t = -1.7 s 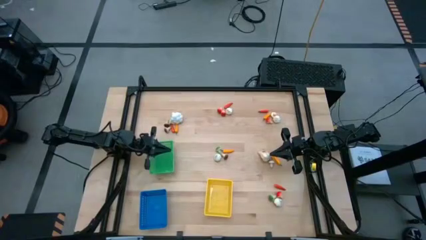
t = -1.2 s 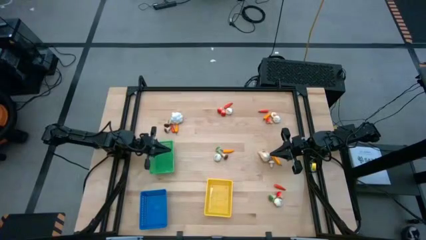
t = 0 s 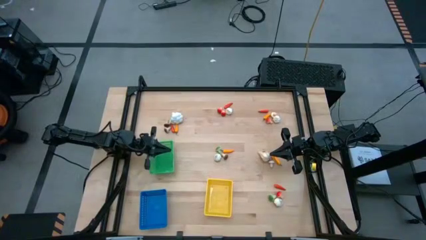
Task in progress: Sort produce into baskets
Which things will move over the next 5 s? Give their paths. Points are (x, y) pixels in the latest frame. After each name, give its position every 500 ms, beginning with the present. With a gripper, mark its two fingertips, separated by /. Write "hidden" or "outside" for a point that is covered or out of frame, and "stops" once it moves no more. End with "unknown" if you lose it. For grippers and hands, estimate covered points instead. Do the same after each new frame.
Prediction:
robot's left gripper: (171, 151)/(171, 151) (171, 151)/(171, 151) (172, 146)/(172, 146) (171, 145)/(171, 145) (171, 138)/(171, 138) (186, 137)/(186, 142) (181, 134)/(182, 144) (169, 128)/(171, 137) stops
robot's right gripper: (270, 155)/(270, 155) (270, 154)/(270, 154) (271, 149)/(271, 149) (268, 142)/(268, 139) (257, 148)/(258, 142) (246, 148)/(246, 142) (236, 143)/(236, 136) (229, 151)/(228, 139) (229, 154)/(228, 145) (228, 154)/(228, 146) (226, 155)/(226, 148)

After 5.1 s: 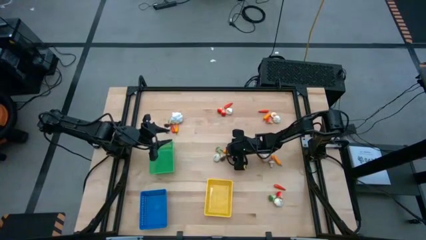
orange chili pepper: (228, 151) (228, 151) (225, 163) (218, 187) (218, 193) (222, 198) stops
robot's right gripper: (226, 155)/(226, 148) (228, 151)/(228, 150) (224, 165)/(224, 164) (215, 188)/(215, 186) (216, 197)/(215, 193) (227, 189)/(225, 183) (267, 170)/(268, 164) (282, 161)/(286, 156) (280, 162)/(285, 155) (277, 163)/(281, 156) (276, 164)/(280, 158)

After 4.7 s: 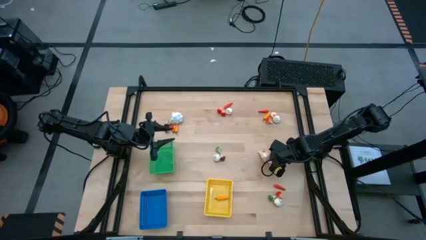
orange chili pepper: hidden hidden hidden (252, 159) hidden hidden hidden hidden (214, 208) stops
robot's right gripper: (275, 163)/(279, 157) (276, 164)/(280, 158) (277, 161)/(278, 160) (259, 159)/(260, 158) (227, 188)/(226, 187) (218, 196)/(218, 194) (221, 196)/(220, 191) (234, 154)/(234, 149) (253, 117)/(256, 110) (257, 111)/(262, 103) (260, 114)/(263, 106)

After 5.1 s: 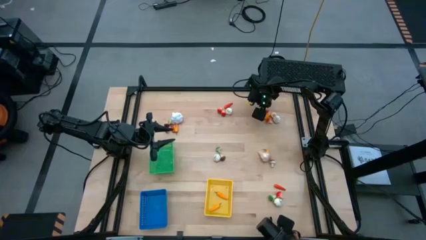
robot's left gripper: (174, 130)/(175, 139) (173, 129)/(175, 138) (173, 129)/(175, 138) (174, 129)/(175, 138) (175, 131)/(177, 140) (177, 133)/(179, 142) (171, 124)/(174, 133) (172, 125)/(174, 134) (170, 129)/(172, 138) (168, 129)/(170, 137) (165, 127)/(168, 135)
robot's right gripper: (261, 114)/(264, 106) (265, 114)/(267, 110) (264, 110)/(264, 109) (242, 127)/(243, 126) (223, 176)/(222, 174) (218, 196)/(217, 194) (216, 193)/(215, 190) (217, 192)/(215, 188) (205, 160)/(204, 155) (181, 129)/(185, 122) (171, 130)/(176, 124)

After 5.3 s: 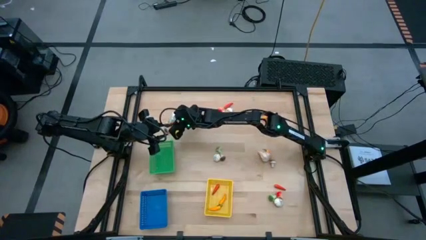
orange chili pepper: hidden hidden hidden hidden hidden hidden hidden (227, 177) (221, 197) hidden (221, 195)
small brown mushroom: (167, 125) (162, 119) (158, 113) (154, 116) (154, 118) (154, 118) (154, 118) hidden hidden hidden hidden
robot's left gripper: (165, 126)/(168, 134) (165, 125)/(168, 134) (165, 126)/(168, 134) (165, 126)/(168, 134) (166, 126)/(168, 135) (165, 126)/(168, 135) (166, 123)/(169, 132) (171, 121)/(174, 130) (177, 125)/(179, 134) stops
robot's right gripper: (174, 125)/(179, 119) (173, 130)/(178, 125) (177, 132)/(181, 127) (179, 131)/(181, 129) (186, 127)/(187, 125) (209, 129)/(209, 127) (219, 141)/(219, 138) (230, 184)/(230, 182) (225, 197)/(224, 195) (224, 196)/(222, 190) (247, 189)/(247, 182)

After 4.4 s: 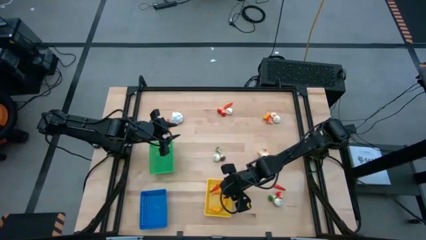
red chili pepper: (280, 187) (280, 187) hidden hidden hidden hidden hidden hidden (231, 182) (220, 190) (217, 190)
robot's right gripper: (224, 197)/(222, 191) (239, 190)/(238, 183) (274, 182)/(276, 175) (276, 188)/(281, 179) (277, 187)/(283, 178) (276, 187)/(282, 180) (277, 186)/(279, 183) (271, 183)/(272, 182) (233, 182)/(233, 181) (216, 193)/(215, 192) (215, 193)/(215, 190)

